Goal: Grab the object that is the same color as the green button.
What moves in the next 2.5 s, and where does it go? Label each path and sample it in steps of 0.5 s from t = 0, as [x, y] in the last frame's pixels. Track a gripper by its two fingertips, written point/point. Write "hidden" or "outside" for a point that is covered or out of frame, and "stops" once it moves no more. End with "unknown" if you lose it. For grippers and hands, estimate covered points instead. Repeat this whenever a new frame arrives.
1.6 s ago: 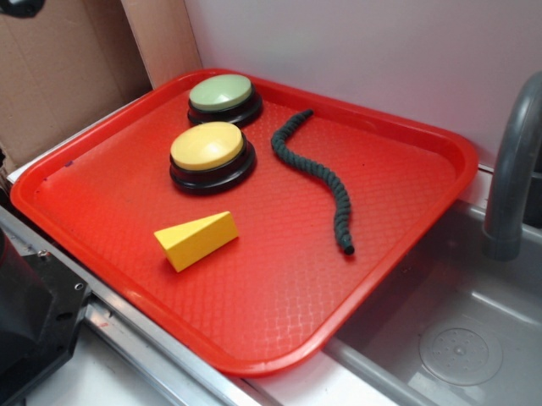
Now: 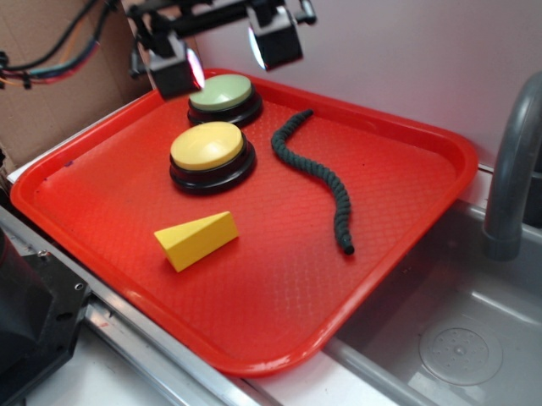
dark green rope: [318, 171] [318, 171] [318, 171] [316, 173] [308, 166] [278, 131]
robot's right gripper: [196, 92]/[273, 66] [271, 158]/[337, 136] [291, 191]/[352, 167] [296, 196]/[342, 178] [304, 184]/[326, 176] [284, 119]/[304, 118]

